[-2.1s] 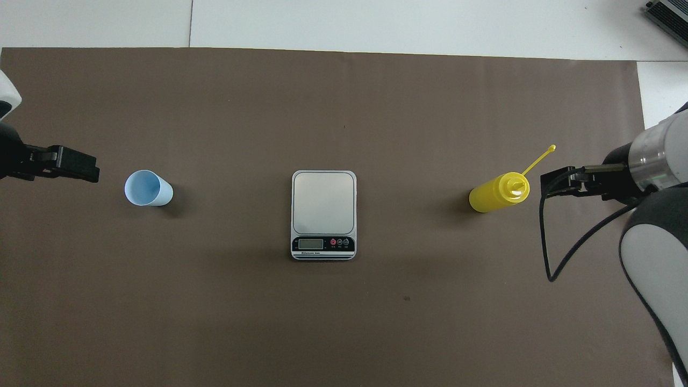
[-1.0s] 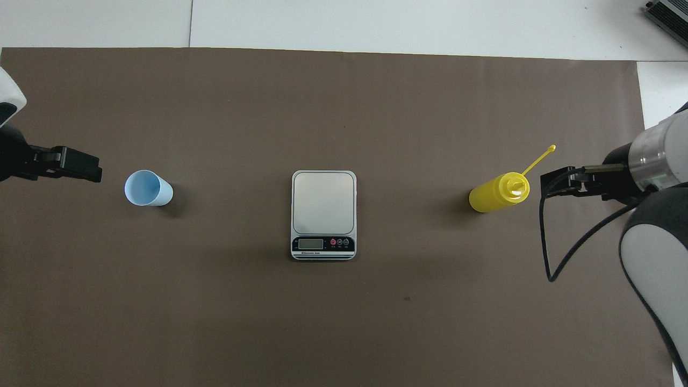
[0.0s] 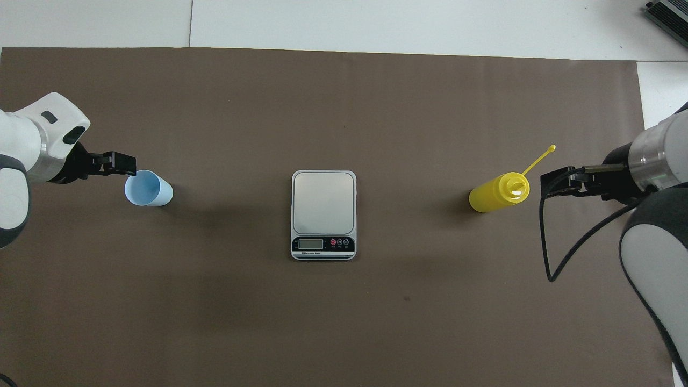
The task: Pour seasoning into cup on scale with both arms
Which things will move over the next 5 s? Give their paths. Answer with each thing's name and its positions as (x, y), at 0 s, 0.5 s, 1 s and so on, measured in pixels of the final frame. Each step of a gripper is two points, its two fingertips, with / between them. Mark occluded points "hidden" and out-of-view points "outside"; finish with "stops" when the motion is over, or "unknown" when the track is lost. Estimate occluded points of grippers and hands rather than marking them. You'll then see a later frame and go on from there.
light blue cup: (149, 188) (149, 188) (149, 188) (149, 188) (143, 181) (133, 160) (214, 164) (264, 168) (306, 175) (320, 187) (321, 191)
robot's left gripper: (129, 169)/(83, 172) (135, 178)/(93, 183) (145, 186)/(105, 193) (143, 191)/(121, 195) (128, 184)/(127, 184) (115, 163)/(113, 163) (197, 168)/(195, 168) (252, 174)/(251, 174) (292, 178)/(290, 179) (305, 193)/(303, 194) (307, 196)/(305, 196)

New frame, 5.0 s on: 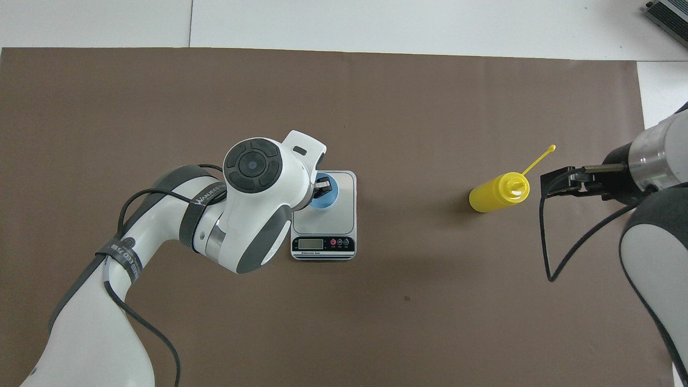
yellow squeeze bottle: (499, 192) (499, 192) (499, 192) (499, 192) (499, 192) (499, 192) (499, 192) (499, 192) (498, 191) (495, 185) (487, 174)
robot's left gripper: (307, 196)/(305, 196) (316, 191)/(292, 199) (261, 170)/(217, 183) (197, 172)/(149, 178) (146, 178)/(97, 179) (119, 171)/(65, 172) (92, 171)/(32, 172) (89, 173)/(27, 174) stops
robot's right gripper: (603, 192)/(546, 190) (606, 192)/(550, 190) (610, 193)/(554, 191) (600, 183)/(556, 193) (588, 175)/(560, 199) (566, 187)/(550, 219) (535, 179)/(522, 213) (510, 175)/(498, 208) (497, 175)/(486, 206) (487, 174)/(480, 193) (480, 161)/(472, 180)

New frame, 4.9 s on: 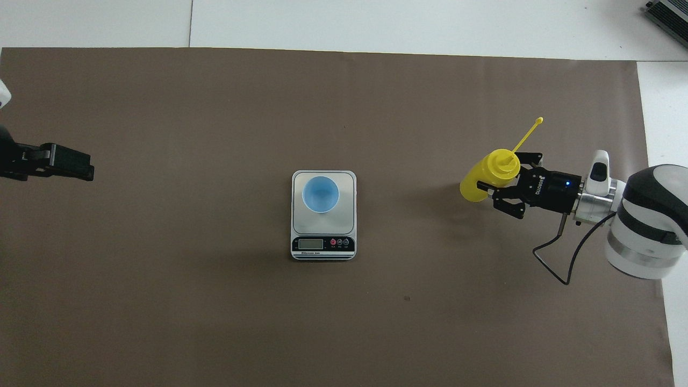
yellow squeeze bottle: (490, 175) (474, 169) (464, 158) (425, 163) (406, 168) (403, 166) (397, 167) (391, 170) (388, 173) stops
robot's left gripper: (86, 172)/(23, 173) (89, 176)/(27, 175) (90, 177)/(28, 176) stops
robot's right gripper: (482, 164)/(475, 182) (467, 158)/(459, 178) (456, 148)/(446, 169) (427, 154)/(414, 174) (410, 152)/(402, 174) (394, 151)/(393, 174) (388, 154)/(392, 177) (378, 157)/(383, 179) stops

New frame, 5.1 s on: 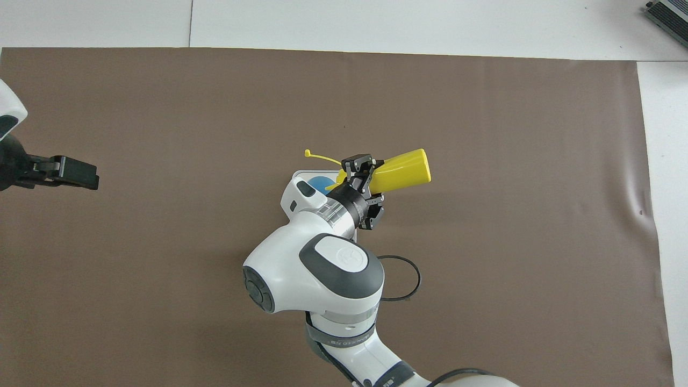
yellow squeeze bottle: (386, 174) (397, 180) (396, 179) (415, 173) (462, 161) (487, 170) (501, 192) (508, 206) (507, 210) stops
robot's right gripper: (379, 160)/(384, 181) (394, 164)/(390, 187) (396, 164)/(387, 187) (420, 157)/(408, 181) (461, 149)/(452, 172) (483, 162)/(475, 184) (493, 181)/(486, 203) (503, 195)/(496, 215) (498, 197)/(491, 217) (506, 190)/(494, 227) (525, 195)/(518, 234)

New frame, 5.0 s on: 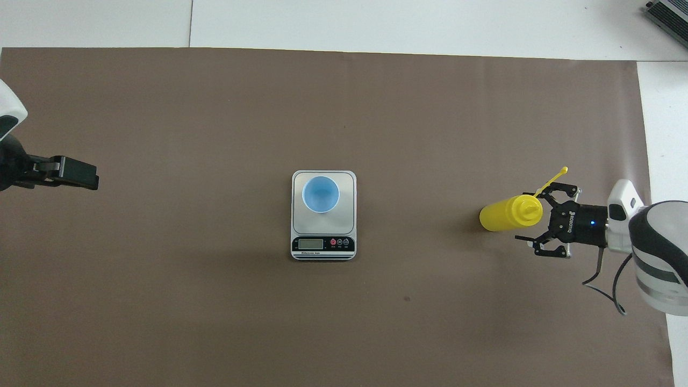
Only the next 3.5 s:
robot's right gripper: (522, 195)/(515, 235) (560, 185)/(550, 225) (571, 192)/(549, 230) (566, 199)/(528, 225) (581, 187)/(530, 203) (603, 166)/(547, 177) (595, 176)/(539, 176) (596, 181)/(539, 180)

